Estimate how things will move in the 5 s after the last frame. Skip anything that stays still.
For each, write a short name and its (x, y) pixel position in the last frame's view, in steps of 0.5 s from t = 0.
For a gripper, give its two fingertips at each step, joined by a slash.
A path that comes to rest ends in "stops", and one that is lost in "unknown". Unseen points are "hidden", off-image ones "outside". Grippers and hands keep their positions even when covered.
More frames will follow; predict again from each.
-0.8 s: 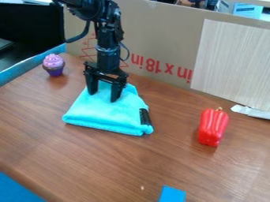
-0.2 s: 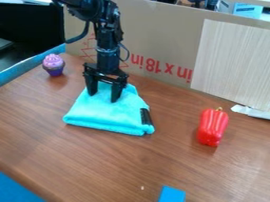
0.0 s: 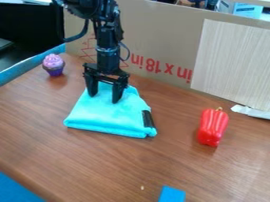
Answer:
turquoise towel: (111, 111) (122, 118) (122, 118) (122, 118) (122, 118) (122, 118) (122, 118) (117, 115) (105, 106) (98, 101) (97, 100)
black robot gripper: (92, 97)/(115, 103) (106, 92)/(130, 100) (114, 102)/(140, 111) (123, 112)/(150, 122) (132, 122)/(160, 134) (138, 127)/(164, 137) (144, 135)/(160, 141) (143, 131)/(151, 135) (119, 103)/(126, 104) (103, 88)/(109, 86) (106, 85)/(113, 82)

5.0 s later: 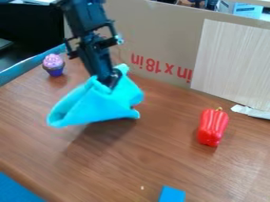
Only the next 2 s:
turquoise towel: (97, 100) (110, 119) (110, 133) (101, 141) (91, 140)
black robot gripper: (106, 85)/(113, 82) (102, 77)/(109, 73) (91, 63)/(99, 59) (81, 75)/(88, 73) (79, 83)/(84, 81)

